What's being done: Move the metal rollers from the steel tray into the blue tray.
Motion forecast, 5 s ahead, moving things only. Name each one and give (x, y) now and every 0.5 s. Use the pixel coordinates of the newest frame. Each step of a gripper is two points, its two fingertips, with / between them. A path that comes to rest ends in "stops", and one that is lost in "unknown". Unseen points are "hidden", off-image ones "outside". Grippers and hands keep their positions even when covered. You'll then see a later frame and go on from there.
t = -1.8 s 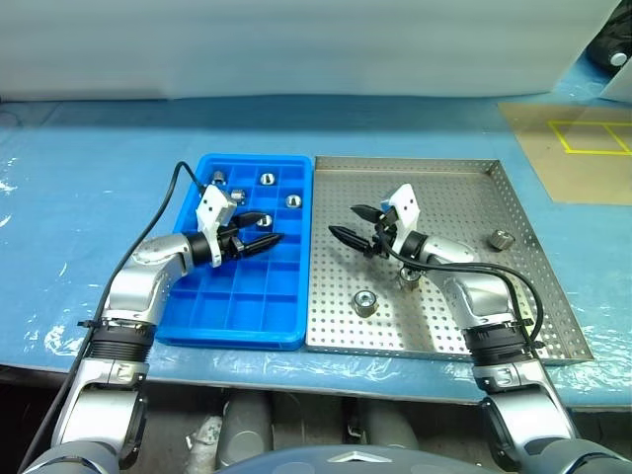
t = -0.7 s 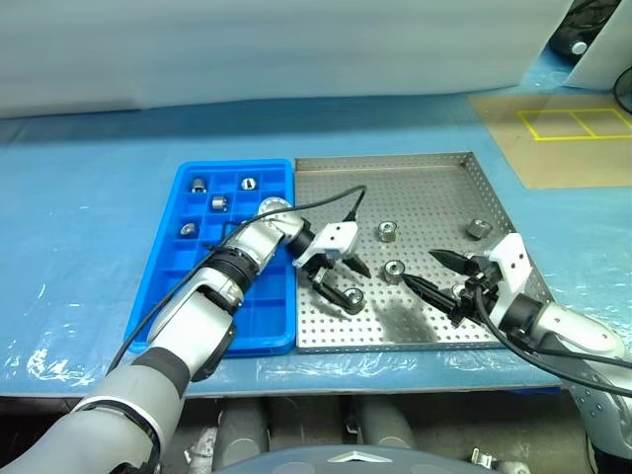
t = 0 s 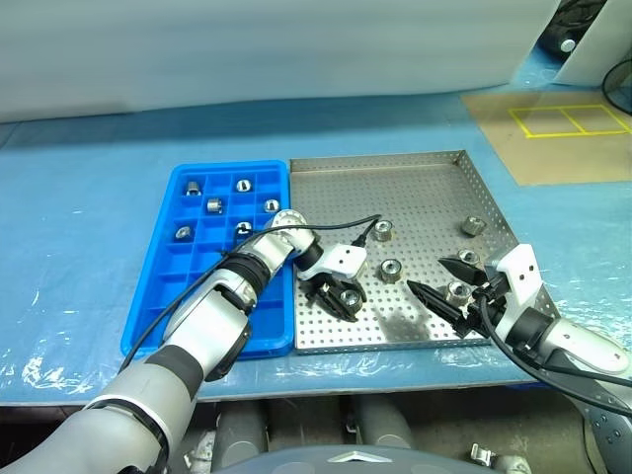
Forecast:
metal roller: (351, 300) (341, 276) (295, 236) (222, 231) (195, 248) (204, 257) (212, 265) hidden (161, 296) (152, 304) (149, 307)
metal roller: (391, 271) (393, 271) (401, 275) (423, 284) hidden hidden (422, 286) (403, 276) (383, 267) (375, 265) (371, 267)
metal roller: (383, 230) (385, 231) (388, 232) hidden hidden hidden hidden (401, 236) hidden hidden hidden
metal roller: (457, 293) (459, 295) (461, 297) hidden hidden hidden hidden (471, 304) (448, 288) (441, 283) (439, 281)
metal roller: (468, 260) (469, 260) hidden hidden (516, 293) (517, 293) (517, 293) hidden (457, 254) (448, 248) (445, 247)
metal roller: (474, 226) (477, 227) (489, 233) (521, 252) (531, 259) (531, 259) (525, 255) (493, 236) (463, 221) (452, 216) (449, 214)
left gripper: (366, 300)/(357, 321) (357, 272)/(350, 294) (311, 229)/(308, 251) (236, 221)/(241, 242) (205, 238)/(215, 257) (228, 222)/(243, 249) (266, 211)/(282, 246) (353, 225)/(355, 264) (395, 251)/(393, 290) (389, 257)/(394, 291) (387, 260)/(387, 285)
right gripper: (437, 260)/(407, 281) (419, 246)/(391, 270) (372, 226)/(353, 255) (290, 226)/(285, 262) (258, 228)/(258, 265) (271, 226)/(269, 262) (298, 225)/(292, 259) (376, 228)/(356, 256) (417, 247)/(387, 269) (428, 250)/(396, 270) (422, 246)/(391, 266)

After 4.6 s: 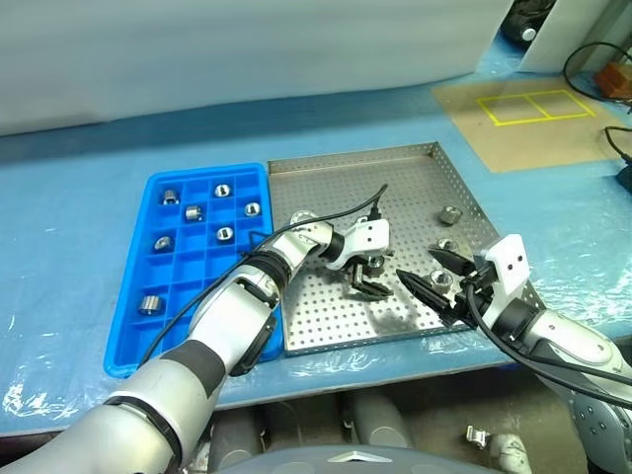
metal roller: (151, 305) (149, 307) hidden (199, 274) (212, 266) (211, 265) (212, 265) hidden (166, 291) (152, 305) (135, 322)
metal roller: (374, 265) (370, 268) (346, 235) (282, 228) (240, 230) (248, 232) (254, 240) hidden (209, 257) (195, 266) (178, 277)
metal roller: hidden hidden (372, 228) hidden hidden hidden hidden hidden (381, 226) (366, 232) (348, 238)
metal roller: (440, 282) (438, 280) (446, 286) hidden (511, 327) (507, 324) (507, 324) (487, 314) (463, 298) (440, 282) (425, 273)
metal roller: (447, 248) (444, 247) hidden (512, 283) (520, 292) (518, 291) (519, 290) hidden (458, 256) (445, 248) (428, 239)
metal roller: (450, 215) (448, 213) (459, 219) (504, 242) (532, 257) (532, 257) (533, 256) (518, 247) (484, 230) (451, 215) (431, 205)
left gripper: (389, 257)/(393, 293) (386, 261)/(385, 283) (361, 226)/(360, 249) (297, 218)/(299, 239) (250, 218)/(261, 235) (257, 221)/(268, 235) (265, 202)/(281, 226) (317, 184)/(331, 212) (369, 188)/(385, 219) (379, 206)/(393, 233) (367, 216)/(376, 237)
right gripper: (428, 250)/(396, 270) (421, 245)/(390, 265) (377, 217)/(356, 244) (321, 203)/(304, 234) (270, 208)/(264, 243) (271, 215)/(265, 249) (278, 216)/(272, 249) (324, 204)/(309, 234) (395, 211)/(367, 234) (450, 226)/(413, 242) (470, 232)/(430, 247)

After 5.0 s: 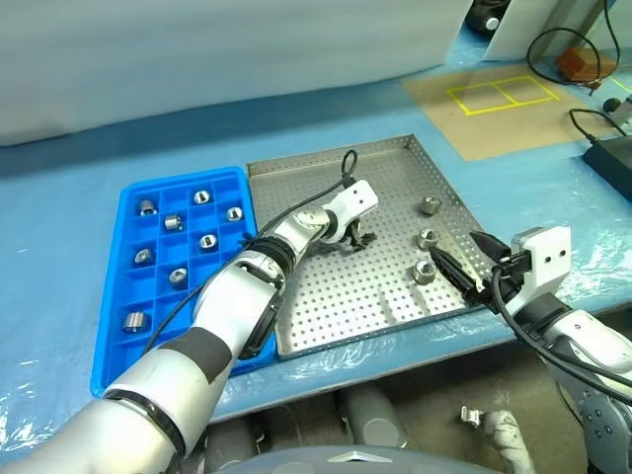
metal roller: (135, 322) (132, 326) hidden hidden hidden (211, 265) (211, 265) (215, 264) (203, 270) (178, 286) (173, 291)
metal roller: (178, 277) (175, 280) hidden hidden (250, 243) (254, 241) (253, 241) (256, 240) (241, 245) hidden hidden
metal roller: (348, 238) (341, 228) (326, 210) (294, 197) (246, 232) (214, 279) (222, 298) (232, 302) (220, 304) hidden hidden
metal roller: (425, 273) (422, 272) (431, 275) (436, 277) hidden hidden hidden hidden (485, 311) (460, 294) (453, 290)
metal roller: (428, 239) (425, 238) (433, 242) (438, 245) (516, 288) (520, 292) (519, 291) (520, 292) hidden (462, 258) (462, 258)
metal roller: (431, 205) (427, 204) hidden hidden (528, 254) (532, 256) (532, 256) (533, 257) (514, 245) (477, 228) (470, 223)
left gripper: (367, 216)/(376, 237) (354, 216)/(360, 229) (342, 200)/(348, 217) (311, 187)/(318, 207) (263, 219)/(270, 241) (233, 265)/(241, 288) (231, 270)/(241, 303) (254, 220)/(268, 255) (313, 217)/(321, 252) (370, 239)/(369, 276) (377, 248)/(373, 285)
right gripper: (470, 232)/(430, 247) (453, 227)/(415, 243) (417, 202)/(385, 223) (359, 189)/(339, 216) (291, 201)/(284, 234) (280, 214)/(277, 248) (283, 220)/(280, 253) (290, 217)/(286, 251) (356, 218)/(341, 247) (429, 247)/(402, 270) (462, 259)/(430, 273)

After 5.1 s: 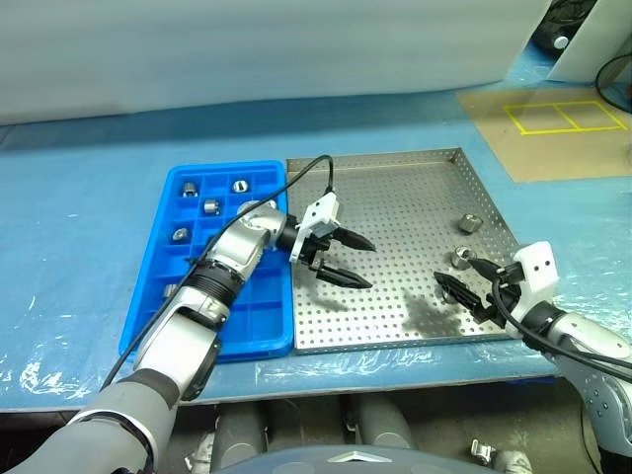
metal roller: (173, 291) hidden hidden hidden (177, 289) (199, 275) (223, 263) (229, 259) (224, 261) (203, 270) hidden
metal roller: hidden hidden hidden hidden (214, 257) (237, 248) (261, 240) (268, 238) (263, 239) (242, 246) hidden
metal roller: hidden hidden hidden (196, 322) (198, 320) (217, 308) (238, 296) (243, 292) (238, 292) (221, 302) hidden
metal roller: (452, 290) (456, 294) (459, 298) (451, 293) (389, 237) (319, 234) (282, 252) (284, 268) (276, 277) (257, 281) (235, 289)
metal roller: (462, 258) (467, 261) (471, 265) (465, 261) hidden hidden (531, 305) (533, 306) (531, 304) hidden (467, 260)
metal roller: (470, 223) (475, 227) (480, 231) (473, 229) (478, 229) (512, 246) (544, 267) (552, 272) (550, 271) hidden (476, 227)
left gripper: (376, 249)/(372, 286) (371, 249)/(369, 286) (366, 249)/(365, 285) (354, 247)/(351, 284) (312, 226)/(312, 262) (242, 230)/(251, 265) (208, 246)/(225, 282) (216, 244)/(232, 281) (241, 230)/(255, 266) (315, 207)/(323, 243) (361, 226)/(362, 262)
right gripper: (467, 260)/(433, 273) (466, 270)/(439, 280) (464, 280)/(445, 288) (454, 275)/(436, 283) (386, 221)/(373, 233) (309, 222)/(304, 238) (270, 242)/(271, 259) (274, 247)/(275, 270) (295, 231)/(291, 254) (370, 203)/(357, 223) (458, 239)/(432, 249)

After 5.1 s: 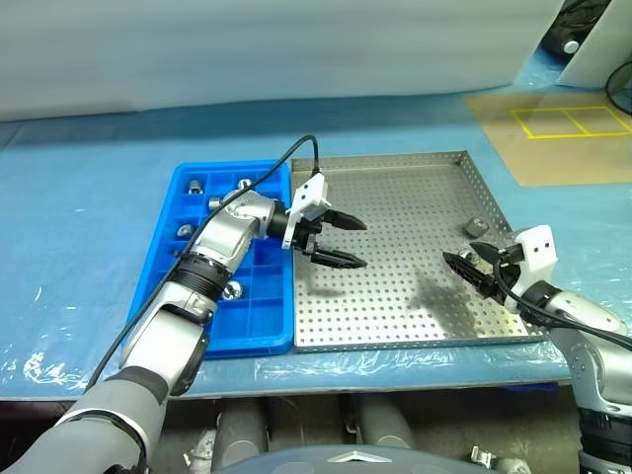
metal roller: hidden hidden hidden hidden (190, 278) (216, 263) (215, 264) (218, 262) hidden hidden hidden
metal roller: hidden hidden hidden (209, 256) (228, 249) (255, 240) (255, 240) (248, 241) (224, 248) hidden hidden
metal roller: hidden hidden (199, 319) (194, 320) (208, 311) (232, 297) (231, 297) (226, 299) (205, 310) hidden (199, 317)
metal roller: (232, 290) (233, 292) (233, 292) (229, 292) (244, 287) (268, 277) (268, 277) (262, 279) (240, 286) (231, 290) (233, 289)
metal roller: (467, 260) (469, 261) (468, 261) (431, 247) (343, 235) (305, 234) (310, 247) (300, 245) (277, 248) (265, 250) (267, 249)
metal roller: (476, 227) (476, 227) (477, 227) hidden (503, 239) (535, 260) (534, 261) (537, 262) hidden (473, 227) (476, 229)
left gripper: (367, 228)/(367, 265) (358, 230)/(359, 267) (349, 229)/(351, 265) (326, 236)/(326, 271) (266, 232)/(272, 270) (233, 250)/(247, 286) (237, 243)/(251, 279) (272, 228)/(284, 264) (339, 211)/(346, 246) (363, 218)/(365, 254) (348, 220)/(352, 256)
right gripper: (470, 244)/(442, 253) (483, 248)/(454, 255) (465, 250)/(442, 256) (427, 236)/(407, 244) (329, 226)/(320, 241) (289, 227)/(286, 245) (294, 228)/(289, 253) (333, 215)/(323, 236) (427, 199)/(403, 209) (495, 210)/(464, 214) (479, 221)/(453, 225)

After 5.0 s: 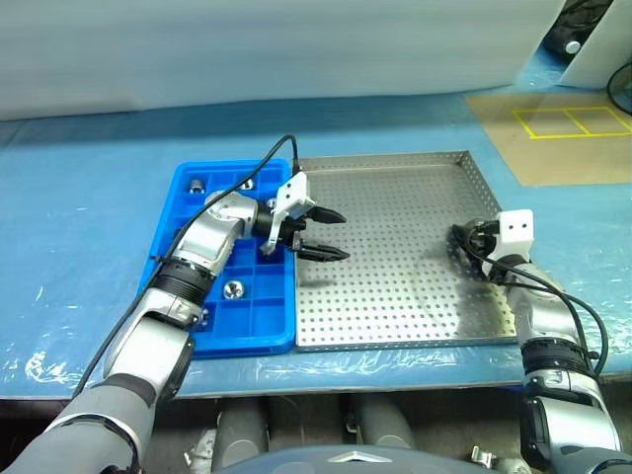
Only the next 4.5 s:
metal roller: hidden hidden hidden (208, 268) (219, 262) (223, 261) (227, 260) (227, 260) (215, 262) (201, 268)
metal roller: hidden hidden hidden (248, 242) (258, 239) (262, 238) (266, 237) (266, 237) hidden hidden
metal roller: (199, 317) (200, 316) (211, 309) (222, 303) (235, 295) (238, 293) (242, 290) (242, 290) (232, 293) (218, 299)
metal roller: (233, 289) (234, 289) (246, 285) (257, 281) (270, 277) (274, 276) (278, 275) (278, 275) (268, 275) (254, 278)
metal roller: (268, 249) (269, 249) (281, 247) (294, 246) (309, 244) (312, 244) (316, 244) (316, 244) (305, 243) (290, 243)
metal roller: (476, 229) (476, 230) (411, 235) (346, 241) (319, 263) (316, 279) (314, 295) (308, 308) (295, 306) (281, 307)
left gripper: (347, 220)/(351, 256) (342, 221)/(346, 257) (292, 229)/(300, 265) (243, 237)/(255, 272) (222, 248)/(236, 285) (233, 252)/(247, 288) (244, 256)/(258, 291) (246, 257)/(260, 292) (288, 241)/(298, 275) (324, 231)/(331, 265)
right gripper: (478, 221)/(452, 226) (478, 222)/(456, 225) (405, 228)/(392, 238) (332, 233)/(327, 251) (302, 256)/(304, 279) (297, 274)/(302, 297) (293, 291)/(300, 314) (285, 285)/(294, 319) (336, 254)/(333, 283) (377, 237)/(364, 262)

